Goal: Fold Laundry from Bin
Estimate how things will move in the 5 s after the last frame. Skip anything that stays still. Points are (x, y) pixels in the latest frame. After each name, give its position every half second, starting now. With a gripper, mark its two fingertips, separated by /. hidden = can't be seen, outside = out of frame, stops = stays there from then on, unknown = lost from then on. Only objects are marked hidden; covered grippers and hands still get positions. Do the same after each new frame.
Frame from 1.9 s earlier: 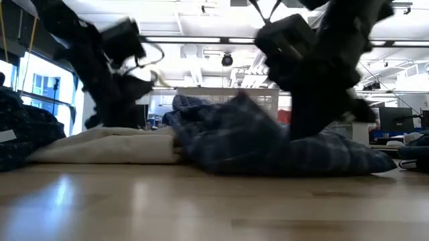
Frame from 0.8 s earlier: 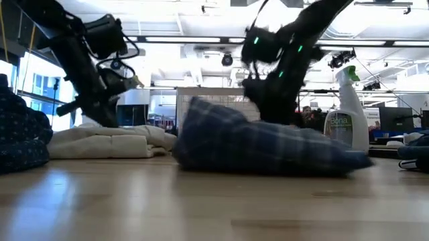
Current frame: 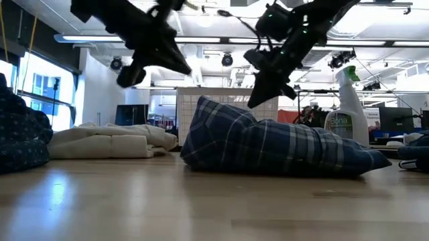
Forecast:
blue plaid shirt: (271, 143) (276, 147) (289, 145) (289, 143) (299, 143) (296, 148) (276, 148) (252, 148) (238, 147) (233, 148) (226, 147)
robot's left gripper: (190, 73)/(190, 73) (216, 145)/(230, 124) (183, 132)/(183, 132) (152, 69)/(156, 62) (236, 124)/(250, 98) (176, 98)/(176, 97) (51, 120)/(51, 120) (184, 152)/(184, 152) (198, 98)/(198, 98) (180, 144)/(180, 144) (202, 101)/(202, 101)
robot's right gripper: (249, 107)/(249, 107) (270, 74)/(270, 74) (280, 42)/(280, 42) (287, 60)/(287, 72) (279, 42)/(279, 59) (259, 133)/(262, 139) (249, 102)/(249, 102) (302, 151)/(302, 151) (281, 95)/(281, 95) (255, 144)/(255, 144) (252, 92)/(252, 92)

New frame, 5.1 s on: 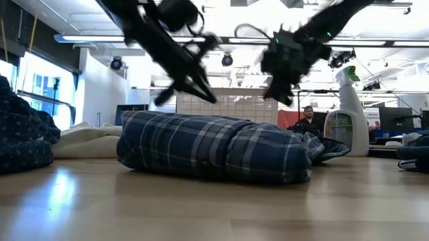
blue plaid shirt: (225, 147) (241, 145) (255, 145) (255, 145) (253, 147) (263, 118) (275, 84) (275, 93) (275, 116) (282, 129) (294, 126)
robot's left gripper: (216, 103)/(216, 103) (197, 152)/(197, 152) (193, 81)/(193, 81) (215, 148)/(215, 148) (208, 140)/(208, 140) (216, 158)/(216, 158) (223, 123)/(223, 123) (220, 132)/(220, 132) (184, 69)/(184, 69) (223, 56)/(223, 56) (239, 64)/(239, 64)
robot's right gripper: (265, 99)/(265, 99) (282, 154)/(282, 154) (269, 76)/(269, 76) (284, 94)/(261, 101) (274, 175)/(259, 163) (274, 40)/(274, 41) (267, 15)/(266, 15) (249, 34)/(249, 34) (244, 108)/(244, 108) (254, 86)/(254, 86) (272, 109)/(272, 109)

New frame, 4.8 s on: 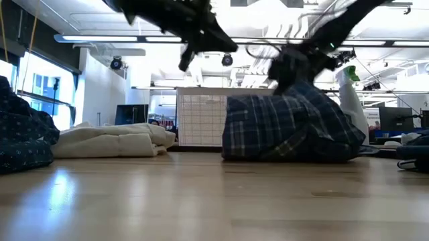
blue plaid shirt: (294, 127) (294, 125) (293, 123) (292, 120) (291, 117) (281, 107) (275, 120) (271, 136) (271, 138) (271, 141) (262, 141)
robot's left gripper: (237, 50)/(237, 50) (248, 60)/(251, 54) (257, 95)/(261, 80) (254, 95)/(254, 91) (254, 93)/(254, 93) (237, 42)/(237, 41) (227, 84)/(227, 84) (218, 137)/(220, 135) (196, 89)/(201, 80) (193, 163)/(196, 160) (195, 104)/(196, 102)
robot's right gripper: (269, 102)/(269, 102) (269, 98)/(269, 98) (270, 89)/(270, 89) (271, 77)/(271, 81) (298, 67)/(290, 87) (299, 35)/(299, 38) (281, 83)/(281, 83) (285, 139)/(285, 140) (295, 97)/(299, 106) (297, 144)/(297, 145) (284, 101)/(284, 101)

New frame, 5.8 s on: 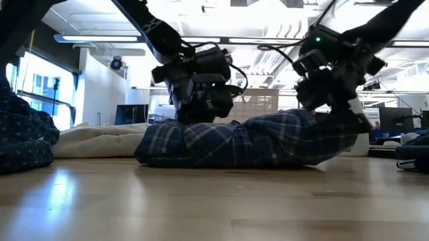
blue plaid shirt: (247, 141) (250, 142) (233, 135) (225, 50) (214, 46) hidden hidden hidden hidden hidden hidden
white plastic bin: (227, 117) (227, 117) (227, 117) (227, 117) (227, 117) (227, 117) (230, 117) (237, 117) (241, 117) stops
robot's left gripper: (209, 161)/(209, 161) (230, 158)/(230, 158) (213, 105)/(214, 105) (174, 34)/(174, 34) (167, 20)/(167, 20) (166, 20)/(166, 20) (160, 26)/(160, 26) (161, 27)/(161, 27) (161, 26)/(161, 26) (159, 30)/(159, 30) (161, 34)/(161, 34)
robot's right gripper: (303, 117)/(316, 135) (258, 130)/(281, 162) (253, 132)/(254, 134) (240, 23)/(240, 23) (222, 30)/(222, 30) (219, 94)/(219, 94) (224, 104)/(225, 107) (238, 95)/(244, 105) (245, 75)/(253, 81) (241, 58)/(244, 60) (270, 26)/(270, 27)

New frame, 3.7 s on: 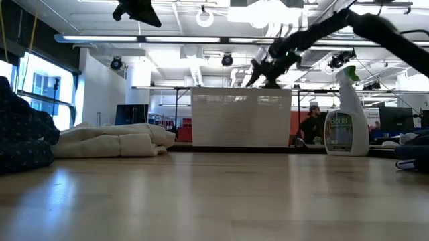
navy garment with white tag: (417, 147) (417, 147) (417, 147) (417, 147) (417, 147) (400, 145) (344, 146) (289, 146) (245, 146) (245, 146) (253, 130)
black garment with white print and stripes: (417, 165) (417, 165) (417, 165) (417, 165) (417, 165) (404, 165) (393, 162) (382, 160) (373, 158) stops
robot's left gripper: (161, 26)/(161, 26) (160, 27)/(160, 27) (159, 33)/(159, 33) (161, 36)/(161, 36) (166, 41)/(166, 41) (165, 29)/(165, 29) outside outside (186, 50)/(186, 50) (174, 63)/(174, 62) (148, 84)/(154, 79)
robot's right gripper: (246, 84)/(254, 93) (244, 80)/(249, 84) (253, 54)/(254, 56) (324, 41)/(324, 41) (420, 119)/outside (389, 134)/(390, 134) outside (325, 107)/(324, 119) (271, 81)/(278, 97) (232, 121)/(244, 128) (258, 107)/(258, 108)

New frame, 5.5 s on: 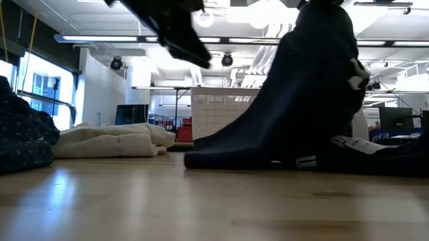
navy garment with white tag: (295, 104) (295, 104) (271, 110) (227, 112) (206, 122) (206, 122) (210, 115) (234, 63) (243, 51) (232, 87) (221, 122)
robot's left gripper: (211, 68)/(211, 61) (209, 152)/(209, 151) (180, 111)/(180, 111) (177, 50)/(177, 50) (176, 45)/(176, 45) (176, 44)/(176, 44) (173, 46)/(173, 46) outside (164, 3)/(164, 3) (172, 33)/(172, 33) (138, 82)/(138, 82)
robot's right gripper: (308, 16)/(307, 17) (307, 18)/(307, 18) (292, 30)/(292, 30) (283, 17)/(285, 24) (267, 66)/(276, 89) (240, 114)/(253, 131) (236, 120)/(237, 122) outside outside (277, 28)/(277, 28) (314, 97)/(314, 97)

